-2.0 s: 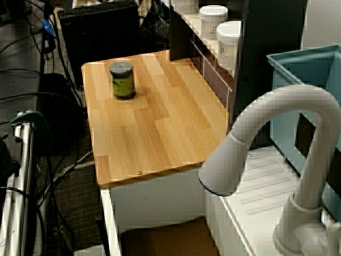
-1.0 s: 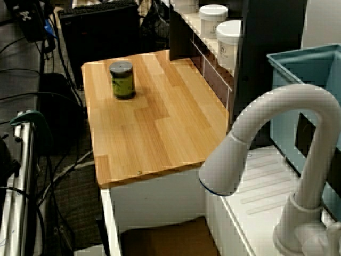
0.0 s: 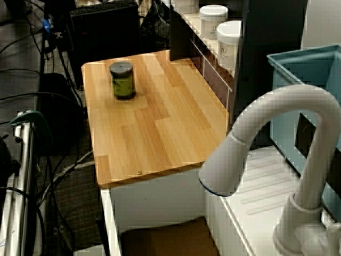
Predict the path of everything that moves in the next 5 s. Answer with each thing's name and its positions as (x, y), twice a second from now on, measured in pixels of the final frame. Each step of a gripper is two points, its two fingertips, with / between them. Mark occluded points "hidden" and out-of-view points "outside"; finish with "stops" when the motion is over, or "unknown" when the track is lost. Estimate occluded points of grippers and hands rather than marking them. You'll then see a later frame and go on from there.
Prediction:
green-labelled can: (123, 80) (123, 80) (123, 80) (123, 80) (123, 80) (134, 78) (150, 76) (153, 75) stops
black robot gripper: (66, 51)/(64, 47) (71, 52)/(69, 49) (79, 63)/(78, 59) (90, 75)/(88, 72) (100, 87)/(98, 84) (120, 84)/(119, 81) (142, 81)/(140, 77) (136, 78)/(135, 75) (118, 59)/(116, 55) (143, 53)/(141, 50) (155, 49)/(153, 45)

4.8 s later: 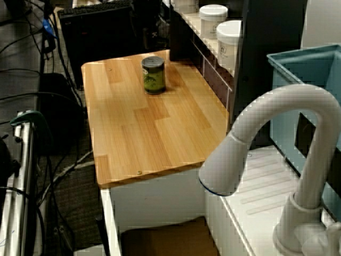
green-labelled can: (154, 75) (154, 75) (154, 75) (154, 79) (155, 87) (156, 95) (158, 103) (160, 112) (163, 115) stops
black robot gripper: (154, 49)/(152, 45) (156, 49)/(154, 45) (155, 59)/(153, 56) (154, 70)/(153, 66) (152, 75)/(151, 72) (150, 80)/(148, 77) (148, 87)/(147, 84) (146, 96)/(144, 93) (141, 105)/(140, 102) (134, 102)/(133, 98) (139, 93)/(137, 90)

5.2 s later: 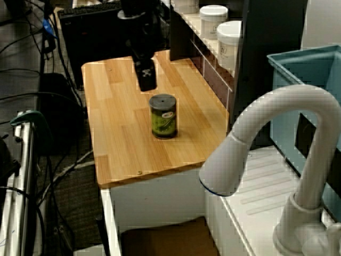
green-labelled can: (164, 116) (164, 116) (164, 116) (163, 116) (161, 116) (146, 114) (129, 114) (119, 114) (113, 114) (108, 115) (108, 115)
black robot gripper: (149, 90)/(147, 87) (176, 100)/(174, 97) (187, 105)/(185, 102) (185, 109)/(183, 106) (182, 122)/(181, 118) (163, 122)/(162, 118) (145, 121)/(143, 118) (137, 117)/(135, 114) (136, 111)/(134, 108) (134, 104)/(132, 100) (130, 89)/(128, 85)

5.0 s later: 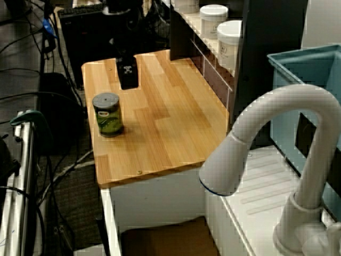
green-labelled can: (108, 115) (108, 115) (108, 115) (108, 115) (113, 114) (124, 114) (142, 109) (149, 107) stops
black robot gripper: (130, 89)/(128, 85) (109, 87)/(108, 84) (91, 99)/(90, 96) (80, 115)/(78, 112) (88, 123)/(87, 119) (108, 122)/(107, 119) (130, 114)/(128, 110) (136, 112)/(134, 109) (134, 117)/(132, 114) (132, 122)/(130, 119) (146, 136)/(145, 133)

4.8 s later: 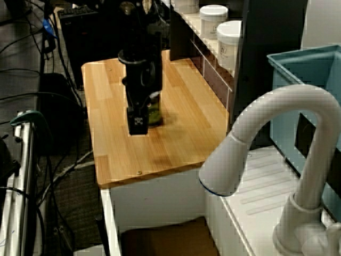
green-labelled can: (150, 107) (148, 106) (146, 104) (143, 100) (139, 97) (135, 94) (132, 91) (131, 90) (132, 85) (132, 83) (132, 81)
black robot gripper: (139, 134)/(137, 131) (158, 139)/(156, 136) (167, 138)/(166, 135) (162, 127)/(161, 124) (151, 124)/(149, 121) (137, 122)/(136, 119) (124, 121)/(123, 117) (125, 115)/(124, 112) (127, 109)/(126, 106) (128, 113)/(127, 110) (130, 113)/(129, 110)

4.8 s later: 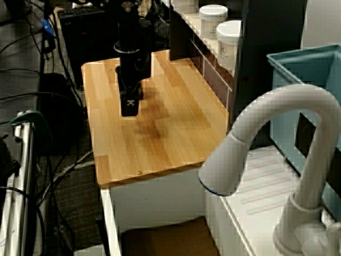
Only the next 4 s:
green-labelled can: (132, 82) (132, 80) (131, 78) (131, 77) (126, 72) (122, 67) stops
black robot gripper: (129, 116)/(128, 113) (131, 109)/(130, 106) (133, 102)/(132, 99) (135, 96)/(134, 93) (130, 88)/(129, 85) (125, 83)/(124, 80) (120, 75)/(119, 72) (111, 61)/(110, 58) (105, 52)/(104, 49)

